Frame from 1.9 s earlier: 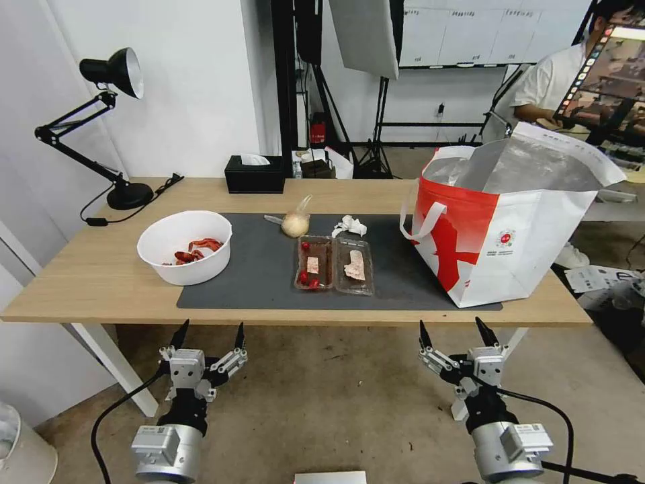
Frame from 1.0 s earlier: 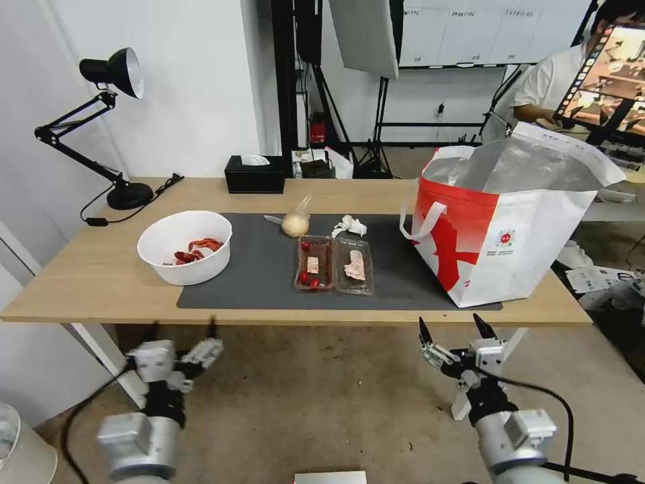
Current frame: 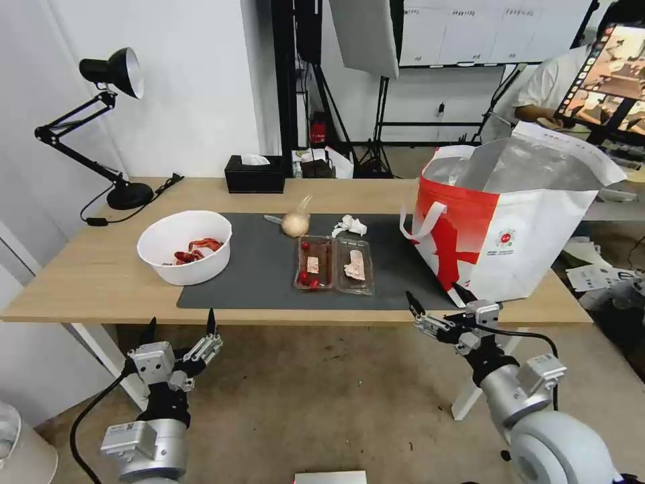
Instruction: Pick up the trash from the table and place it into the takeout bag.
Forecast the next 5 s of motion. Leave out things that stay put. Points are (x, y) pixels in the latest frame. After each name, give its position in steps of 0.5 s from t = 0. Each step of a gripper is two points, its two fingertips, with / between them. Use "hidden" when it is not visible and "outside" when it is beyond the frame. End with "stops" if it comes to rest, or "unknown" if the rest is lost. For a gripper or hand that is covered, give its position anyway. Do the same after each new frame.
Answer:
clear plastic clamshell container: (334, 265) (334, 265) (334, 265) (333, 265) (332, 263) (330, 258) (321, 257) stops
robot's left gripper: (154, 321)/(212, 311) (166, 316)/(222, 309) (151, 320)/(208, 312) (149, 323)/(206, 315) (144, 325)/(202, 316) (146, 325)/(204, 317) (142, 325)/(200, 315) (143, 323)/(200, 313) (172, 305)/(217, 294) (213, 283)/(250, 274) (254, 267)/(285, 255)
robot's right gripper: (455, 285)/(409, 293) (404, 294)/(383, 269) (358, 297)/(340, 265) (350, 296)/(332, 264) (347, 294)/(330, 261) (366, 263)/(342, 238) (322, 263)/(291, 247) (323, 235)/(292, 223) (293, 221)/(284, 229) (303, 236)/(303, 236) (307, 236)/(307, 236)

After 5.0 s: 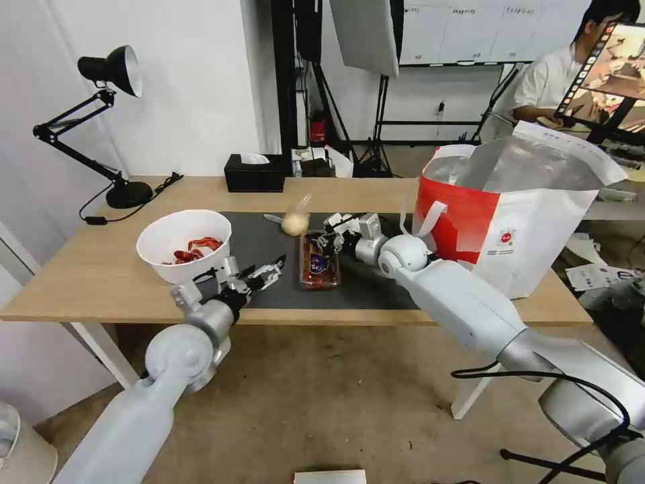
clear plastic clamshell container: (319, 260) (319, 260) (319, 260) (319, 260) (321, 260) (319, 260) (313, 251) (290, 194) (417, 114) (508, 89) (531, 123)
robot's left gripper: (254, 267)/(285, 255) (271, 266)/(300, 253) (279, 267)/(308, 254) (288, 272)/(317, 257) (295, 274)/(318, 260) (304, 273)/(312, 268) (305, 256)/(305, 255) (280, 196)/(280, 196) (323, 108)/(323, 108) (516, 105)/(517, 105) (489, 135)/(493, 137)
robot's right gripper: (307, 236)/(307, 236) (310, 229)/(310, 229) (321, 238)/(321, 238) (319, 242)/(319, 242) (320, 241)/(320, 241) (319, 241)/(319, 241) (322, 222)/(322, 222) (391, 249)/(380, 251) (430, 299)/(393, 312) (422, 319)/(377, 335) (421, 322)/(377, 338)

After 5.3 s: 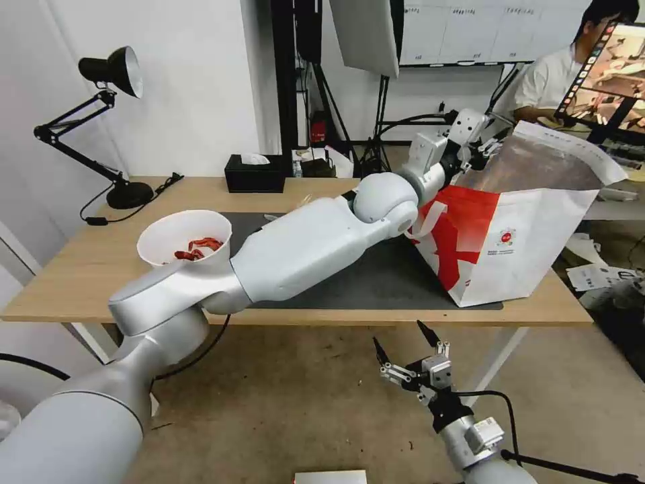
robot's left gripper: (492, 120)/(511, 129) (406, 139)/(449, 158) (257, 229)/(300, 243) (181, 312)/(229, 318) (187, 318)/(235, 323) (189, 317)/(237, 322) (188, 316)/(236, 322) (185, 324)/(233, 329) (179, 324)/(228, 328) stops
robot's right gripper: (420, 323)/(376, 339) (441, 315)/(393, 327) (446, 307)/(398, 317) (459, 319)/(411, 329) (456, 325)/(409, 334) (447, 324)/(400, 334) (384, 251)/(347, 263) (360, 204)/(325, 209) (372, 209)/(339, 214) (369, 223)/(339, 224) (362, 228)/(349, 228)

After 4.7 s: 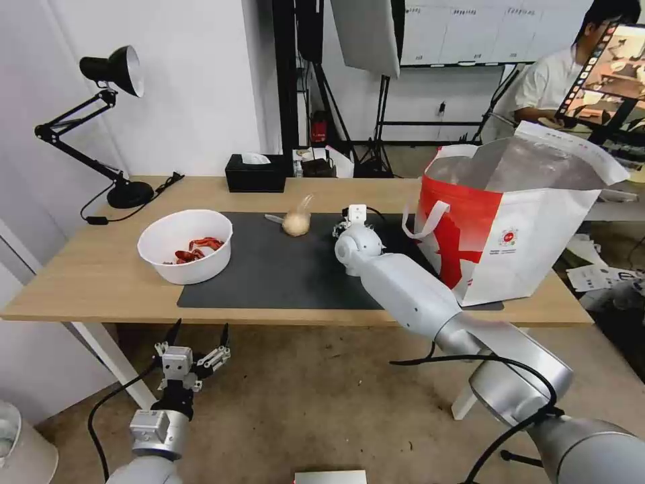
crumpled white tissue: hidden (350, 218) (353, 197) (452, 121) (488, 117) hidden hidden hidden hidden hidden hidden
robot's left gripper: (179, 322)/(227, 325) (180, 322)/(228, 325) (182, 321)/(231, 324) (188, 319)/(238, 324) (191, 319)/(241, 324) (191, 319)/(241, 324) (190, 307)/(242, 312) (172, 316)/(226, 318) (182, 328)/(234, 330) (184, 332)/(235, 335) (186, 335)/(237, 337)
robot's right gripper: (366, 227)/(343, 226) (356, 226)/(351, 226) (354, 213)/(353, 213) (451, 123)/(451, 123) (508, 137)/(501, 136) (520, 145)/(480, 144) (456, 176)/(406, 182) (442, 281)/(395, 295) (448, 322)/(401, 332) (444, 323)/(398, 331) (442, 323)/(396, 332)

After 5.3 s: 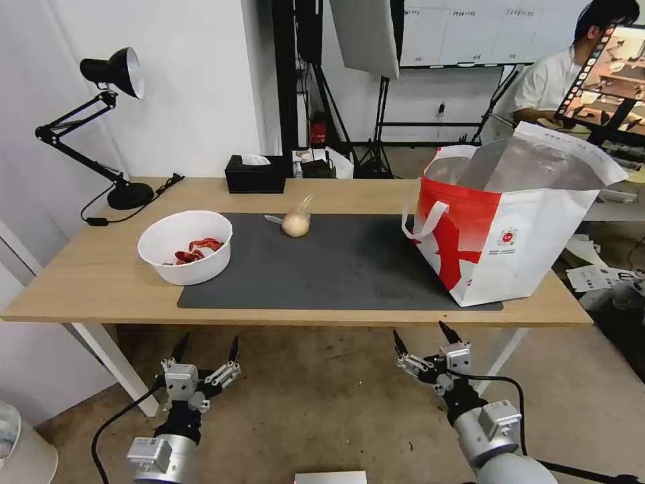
round bun in clear plastic wrap: (294, 222) (294, 222) (294, 222) (294, 222) (294, 222) (291, 220) (293, 214) (328, 184) (435, 126) (493, 141) (496, 150)
robot's left gripper: (187, 336)/(237, 338) (202, 327)/(250, 332) (198, 327)/(246, 331) (193, 327)/(241, 331) (193, 329)/(241, 332) (191, 330)/(239, 333) (191, 330)/(240, 333) (192, 324)/(241, 328) (195, 320)/(246, 323) stops
robot's right gripper: (442, 325)/(396, 333) (417, 297)/(374, 307) (354, 218)/(319, 225) (312, 201)/(280, 208) (310, 211)/(280, 221) (304, 220)/(282, 227) (293, 227)/(288, 229) (320, 186)/(317, 187) (473, 129)/(468, 129) (497, 160)/(478, 159) (524, 156)/(476, 153)

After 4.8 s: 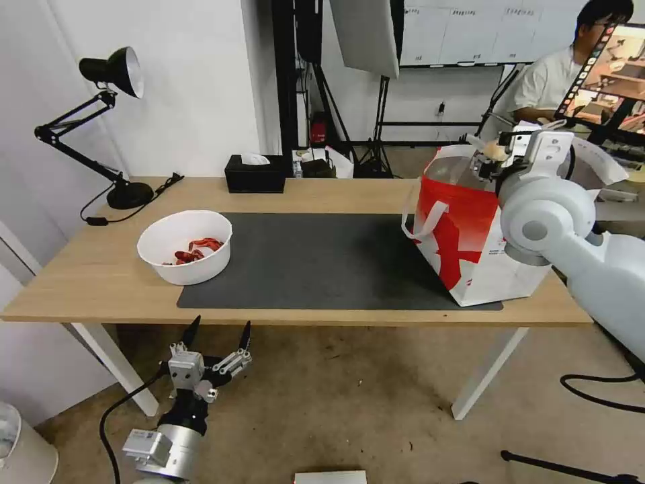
robot's left gripper: (197, 319)/(249, 324) (197, 314)/(249, 318) (183, 308)/(239, 310) (180, 326)/(234, 327) (181, 332)/(235, 334) (185, 332)/(238, 334) (186, 332)/(238, 334) (177, 326)/(230, 327) (108, 252)/(158, 239) (96, 246)/(141, 232) (130, 257)/(167, 241)
robot's right gripper: (516, 156)/(478, 154) (520, 155)/(466, 151) (445, 177)/(397, 185) (451, 302)/(405, 312) (448, 318)/(402, 324) (448, 317)/(402, 324) (442, 311)/(396, 322) stops

